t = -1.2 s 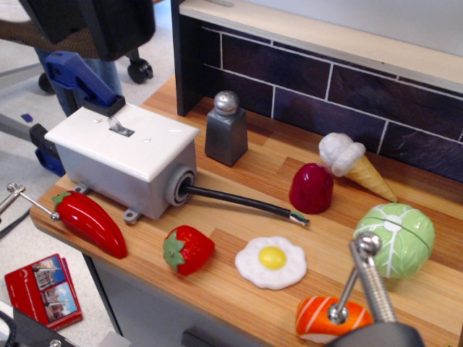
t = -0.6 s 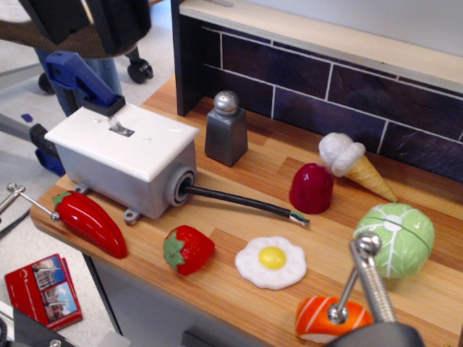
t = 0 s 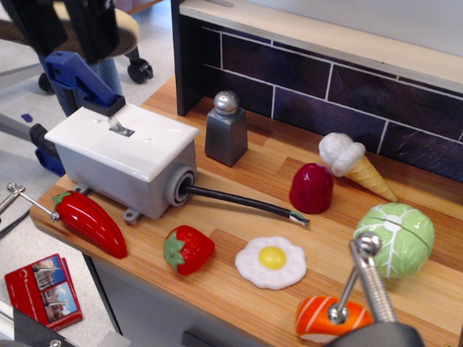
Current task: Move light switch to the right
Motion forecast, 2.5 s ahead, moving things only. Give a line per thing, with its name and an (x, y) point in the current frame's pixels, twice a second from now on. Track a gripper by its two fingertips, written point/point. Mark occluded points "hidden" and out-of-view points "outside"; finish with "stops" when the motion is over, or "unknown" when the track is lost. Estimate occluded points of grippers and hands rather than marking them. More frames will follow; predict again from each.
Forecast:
clear light switch toggle: (116, 124) (116, 124) (116, 124) (118, 125) (123, 127) (127, 129)
black robot gripper: (48, 49)/(97, 61) (53, 97)/(98, 110) (75, 117)/(119, 133) (90, 129)/(134, 147) (101, 135)/(146, 153) (110, 140)/(155, 159)

